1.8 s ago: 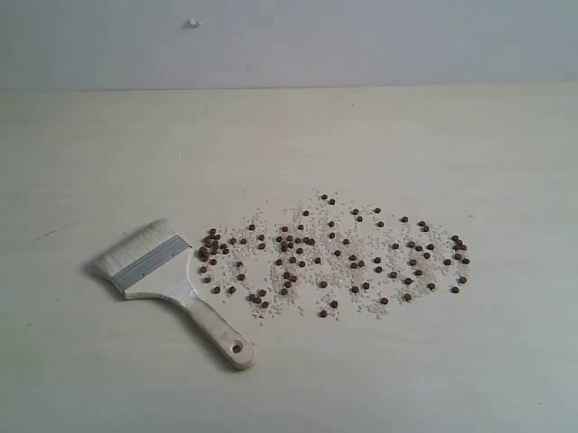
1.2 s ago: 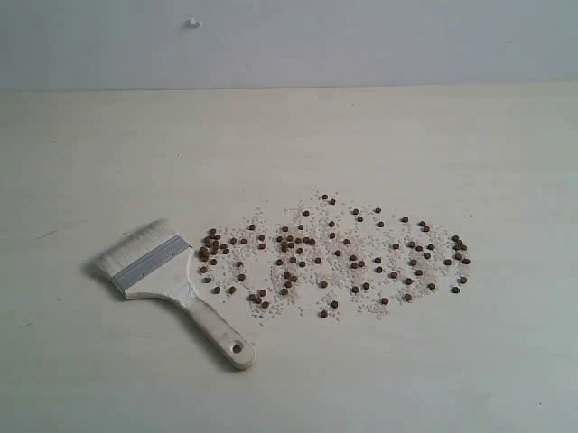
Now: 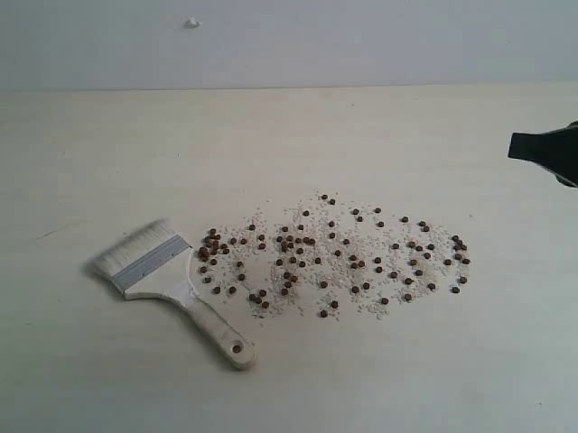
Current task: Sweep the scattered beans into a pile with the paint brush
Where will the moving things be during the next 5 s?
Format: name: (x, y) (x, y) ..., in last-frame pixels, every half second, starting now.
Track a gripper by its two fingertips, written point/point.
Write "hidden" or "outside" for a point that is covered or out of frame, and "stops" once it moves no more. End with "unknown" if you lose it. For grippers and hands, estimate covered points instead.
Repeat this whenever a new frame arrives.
robot's right gripper: (532, 145)/(532, 146) (534, 123)/(534, 123) outside (479, 175)/(480, 175) (226, 241)/(250, 224) (187, 294)/(219, 261) (162, 311)/(194, 276) (165, 322)/(197, 288) (170, 318)/(200, 289) (177, 309)/(207, 283) (184, 305)/(206, 286)

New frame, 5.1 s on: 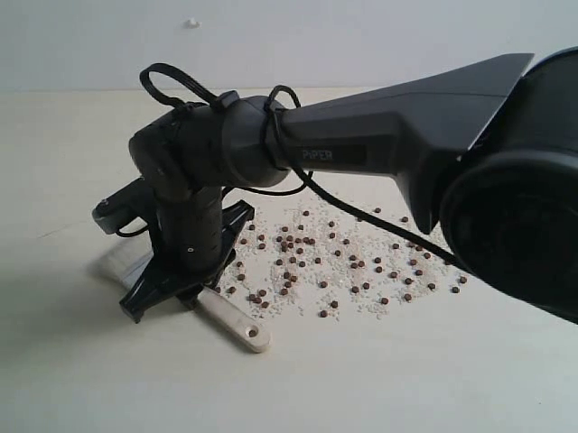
wide paint brush with pale handle: (176, 282) (204, 260) (210, 245) (234, 235) (332, 244) (389, 248) (385, 243) (383, 228) (367, 220) (340, 221) (312, 223)
robot's left gripper: outside outside outside outside outside outside outside (38, 65)/(38, 65) (52, 56)/(59, 71) (129, 136)/(129, 167) (198, 159)/(185, 221)
robot's right gripper: (188, 306)/(209, 286) (209, 284)/(231, 263) (193, 259)/(219, 237) (238, 264)/(264, 239) (341, 266)/(365, 237) (393, 273)/(415, 244) (390, 265)/(411, 236) (396, 255)/(417, 226) (378, 246)/(397, 217) (317, 234)/(340, 215) (309, 235)/(334, 223)

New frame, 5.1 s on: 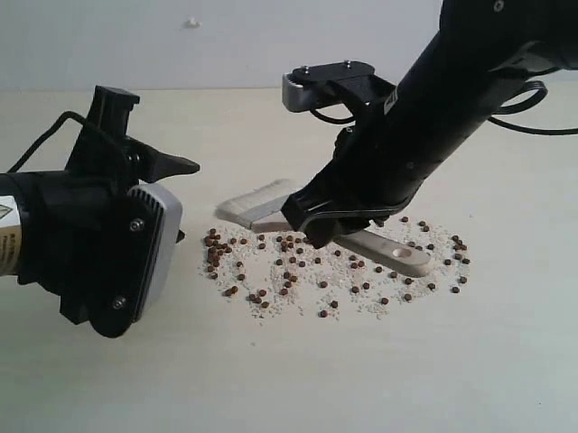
wide paint brush with pale handle: (307, 223) (285, 215) (278, 225) (279, 228) (280, 229) (287, 229) (286, 220) (298, 194) (305, 164) (287, 197) (282, 211)
robot's left gripper: (197, 164)/(183, 231) (204, 190)/(187, 256) (221, 177)/(207, 241) (240, 174)/(231, 237) (241, 207)/(237, 228) (243, 211)/(240, 228) (240, 212)/(240, 229) (262, 219)/(267, 234) (270, 196)/(279, 208) (262, 239)/(262, 252) (253, 266)/(251, 280)
robot's right gripper: (307, 240)/(332, 228) (281, 226)/(307, 219) (273, 240)/(300, 233) (274, 244)/(301, 237) (276, 244)/(302, 237) (306, 233)/(343, 219) (393, 113)/(440, 93) (532, 26)/(553, 26) (499, 122)/(518, 118) (427, 87)/(475, 73) (421, 161)/(453, 142)

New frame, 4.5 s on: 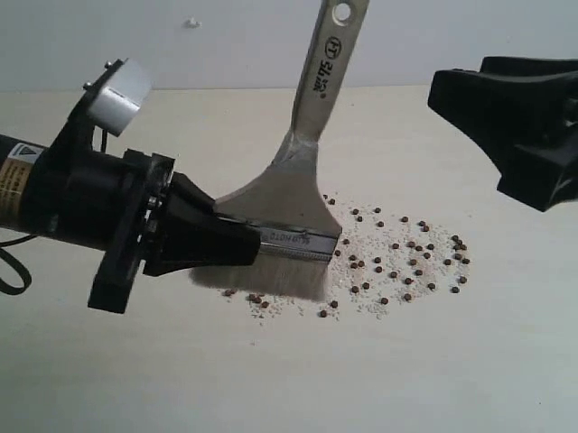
wide paint brush with pale handle: (287, 197) (282, 211) (277, 224) (272, 228) (267, 223) (261, 219) (263, 228) stops
robot's left gripper: (262, 239)/(262, 252) (253, 266)/(251, 280) (253, 269)/(250, 283) (249, 276)/(247, 290) (232, 263)/(230, 275) (238, 262)/(235, 276) (241, 270)/(238, 285) (241, 270)/(238, 285) (241, 270)/(238, 285) (241, 270)/(238, 285) (242, 266)/(239, 281)
robot's right gripper: (427, 87)/(475, 73) (421, 161)/(453, 142) outside (420, 206)/(421, 206) (370, 242)/(371, 242) (354, 231)/(384, 188) (293, 185)/(333, 132) (246, 161)/(285, 116) (232, 189)/(266, 148) (228, 157)/(255, 126) (231, 152)/(242, 138)

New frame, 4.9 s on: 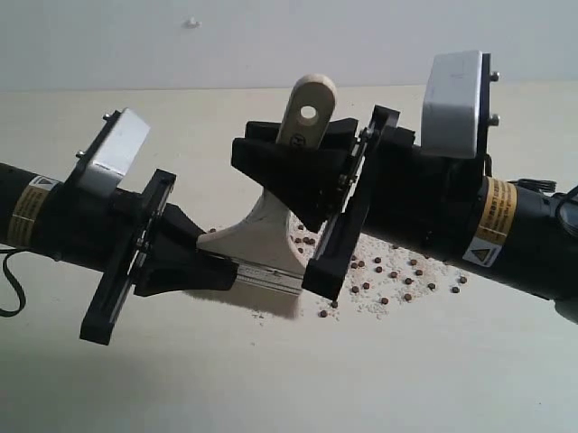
wide paint brush with pale handle: (265, 227) (268, 223) (271, 220) (285, 207) (341, 157) (402, 162) (416, 185) (390, 181) (302, 182) (208, 193) (192, 208)
robot's left gripper: (242, 265)/(239, 281) (245, 253)/(240, 283) (246, 246)/(243, 274) (241, 239)/(237, 282) (215, 202)/(215, 229) (147, 129)/(147, 129) outside outside stops
robot's right gripper: (231, 152)/(242, 138) (236, 143)/(242, 136) (240, 135)/(247, 128) (246, 129)/(253, 122) (315, 54)/(324, 50) (406, 61)/(416, 59) (417, 82)/(426, 82) (411, 60)/(420, 60) (284, 82)/(293, 82) (197, 101)/(208, 102) (197, 120)/(207, 121)

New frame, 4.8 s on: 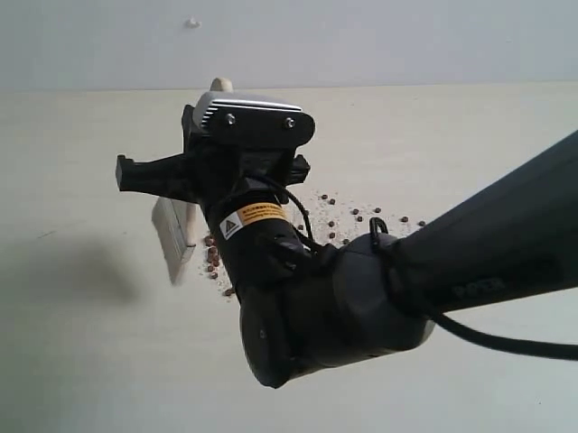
wide paint brush with pale handle: (188, 201) (197, 218) (216, 230) (267, 227) (280, 215) (246, 200) (242, 194) (271, 194) (291, 170) (278, 166) (260, 236)
brown beans and white grains: (331, 258) (331, 258) (334, 258) (346, 257) (350, 257) (350, 257) (352, 257) (355, 258) stops
robot's right gripper: (186, 114)/(197, 115) (202, 121)/(212, 123) (209, 147)/(219, 148) (281, 145)/(291, 145) (292, 143)/(301, 144) (234, 91)/(244, 92) (268, 125)/(276, 127) (305, 125)/(314, 126) (291, 99)/(300, 99) (296, 74)/(306, 75) (247, 160)/(256, 159)

